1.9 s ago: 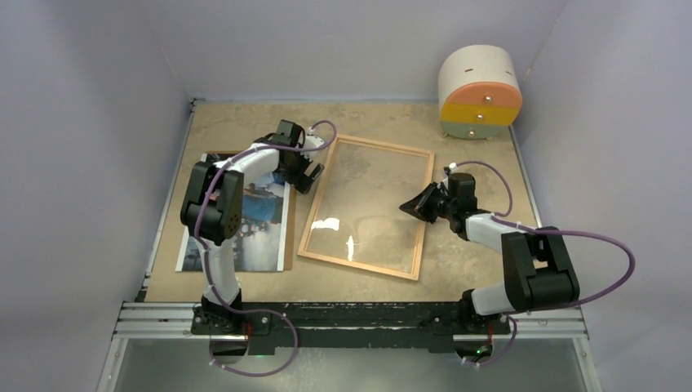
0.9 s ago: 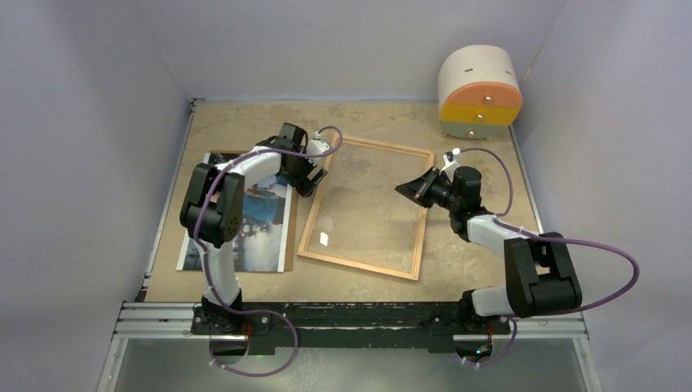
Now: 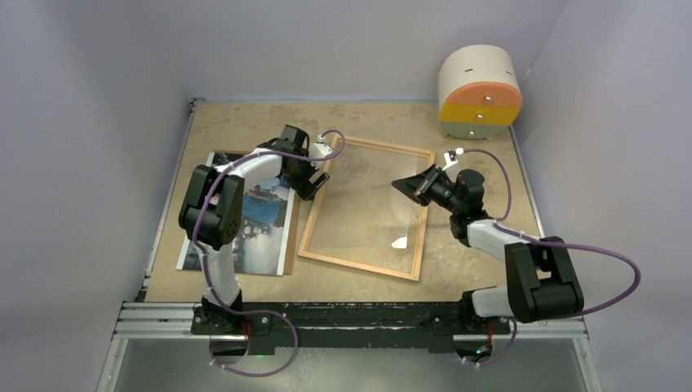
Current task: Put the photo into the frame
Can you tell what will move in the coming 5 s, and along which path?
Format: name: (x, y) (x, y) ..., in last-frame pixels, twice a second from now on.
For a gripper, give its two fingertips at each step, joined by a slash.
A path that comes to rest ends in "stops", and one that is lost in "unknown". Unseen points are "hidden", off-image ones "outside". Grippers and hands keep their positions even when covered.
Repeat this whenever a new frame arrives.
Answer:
clear plastic sheet: (369, 199) (369, 201) (370, 204) (369, 204) (369, 205) (369, 205) (369, 204) (368, 202) (365, 200) (361, 198) (356, 194)
robot's left gripper: (297, 180)/(313, 198) (296, 180)/(313, 198) (296, 179)/(313, 198) (295, 179)/(312, 198) (294, 179)/(311, 198) (294, 179)/(311, 198) (294, 179)/(311, 198) (294, 179)/(311, 198) (294, 179)/(311, 198) (275, 166)/(296, 180) (267, 165)/(289, 177)
robot's right gripper: (392, 182)/(392, 182) (391, 182)/(391, 182) (391, 194)/(391, 194) (392, 199)/(392, 199) (392, 190)/(401, 197) (402, 184)/(409, 191) (398, 182)/(406, 190) (401, 171)/(405, 176) (406, 176)/(406, 176) (380, 155)/(380, 155) (377, 155)/(377, 155)

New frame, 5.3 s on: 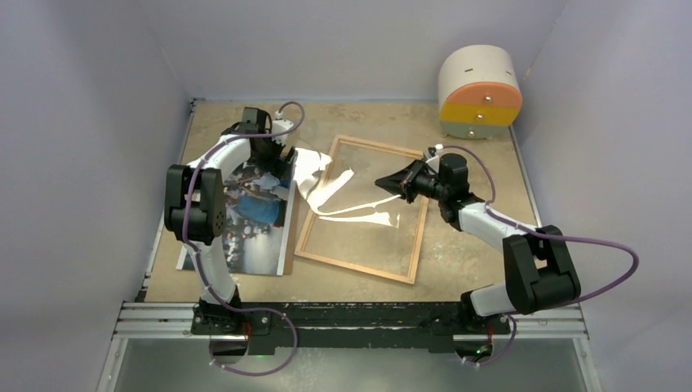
clear plastic sheet: (353, 192) (357, 203) (360, 213) (360, 218) (361, 217) (362, 215) (368, 207) stops
robot's left gripper: (264, 164)/(287, 176) (261, 160)/(284, 174) (286, 181)/(305, 199) (283, 181)/(302, 200) (283, 181)/(301, 200) (284, 181)/(302, 200) (285, 178)/(304, 197) stops
robot's right gripper: (377, 181)/(377, 181) (385, 193)/(385, 193) (383, 203)/(390, 212) (383, 214)/(392, 224) (387, 216)/(389, 218) (387, 213)/(387, 213) (397, 203)/(397, 203) (398, 202)/(398, 202) (400, 201)/(400, 201) stops

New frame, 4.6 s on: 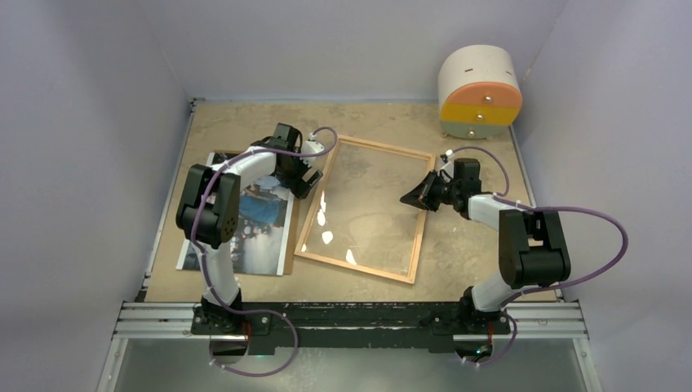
robot's right gripper: (401, 198)/(401, 198) (402, 196)/(402, 196) (402, 193)/(402, 193) (399, 184)/(399, 184) (393, 181)/(393, 181) (388, 174)/(388, 174) (386, 173)/(386, 173) (386, 175)/(386, 175) (394, 185)/(394, 185) (397, 190)/(397, 190) (396, 193)/(396, 193)

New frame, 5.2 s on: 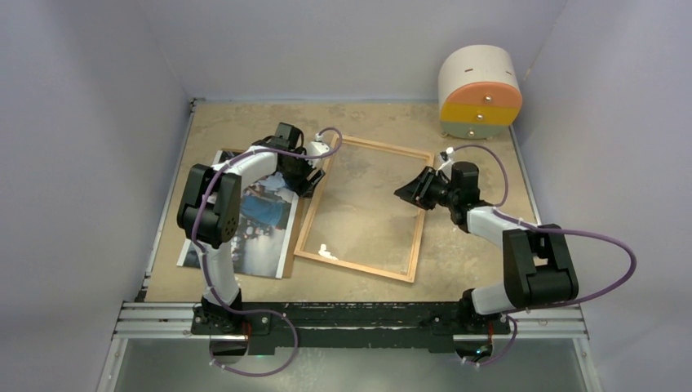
wooden picture frame: (370, 207) (370, 207) (370, 207) (371, 207) (371, 207) (375, 207) (378, 209) (378, 209) (378, 209) (384, 209) (386, 209)
clear plastic sheet: (370, 205) (370, 206) (370, 207) (371, 207) (371, 207) (375, 207) (378, 209) (378, 209) (378, 209) (384, 209) (386, 209)
robot's left gripper: (300, 181)/(312, 196) (300, 181)/(312, 196) (300, 181)/(312, 196) (300, 182)/(312, 196) (300, 182)/(312, 196) (304, 184)/(316, 198) (308, 186)/(319, 202) (238, 131)/(262, 147) (170, 171)/(199, 180) (173, 176)/(200, 184) (192, 171)/(218, 181)
robot's right gripper: (395, 192)/(400, 195) (397, 192)/(412, 200) (399, 196)/(422, 204) (402, 193)/(427, 201) (401, 192)/(423, 200) (402, 190)/(424, 198) (397, 172)/(419, 180) (301, 169)/(323, 171) (289, 196)/(311, 197) (298, 203)/(321, 204) (297, 199)/(319, 203)

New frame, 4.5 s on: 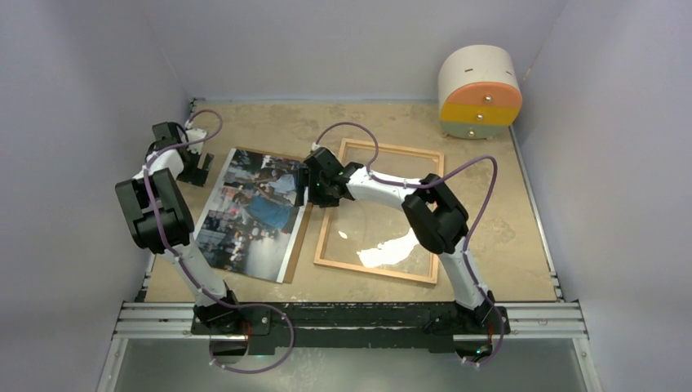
printed photo: (252, 213) (254, 214) (257, 214) (259, 214) (264, 214) stops
robot's left gripper: (172, 175)/(200, 184) (191, 171)/(217, 181) (196, 172)/(222, 182) (196, 171)/(222, 182) (200, 170)/(226, 182) (201, 170)/(226, 182) (202, 170)/(226, 182) (203, 170)/(227, 181) (204, 170)/(227, 181) (204, 170)/(227, 181) (197, 168)/(224, 180)
robot's right gripper: (298, 204)/(321, 204) (297, 200)/(319, 203) (302, 189)/(321, 198) (312, 172)/(330, 181) (317, 171)/(327, 175) (318, 174)/(327, 176) (315, 172)/(325, 174) (308, 173)/(319, 174) (312, 169)/(320, 171) (311, 170)/(314, 172) (310, 166)/(310, 166)

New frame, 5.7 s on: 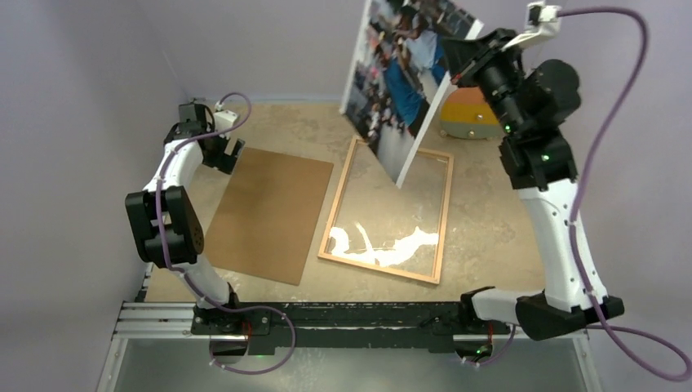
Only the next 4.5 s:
printed photo: (402, 78) (447, 140) (430, 183) (406, 211) (392, 212) stops
robot's right gripper: (442, 39)/(442, 39) (445, 62)/(445, 62) (401, 135)/(401, 135) (399, 141)/(399, 141) (405, 147)/(405, 147) (407, 152)/(407, 152) (402, 151)/(402, 151) (388, 149)/(388, 149) (392, 155)/(392, 155) (382, 154)/(396, 159)

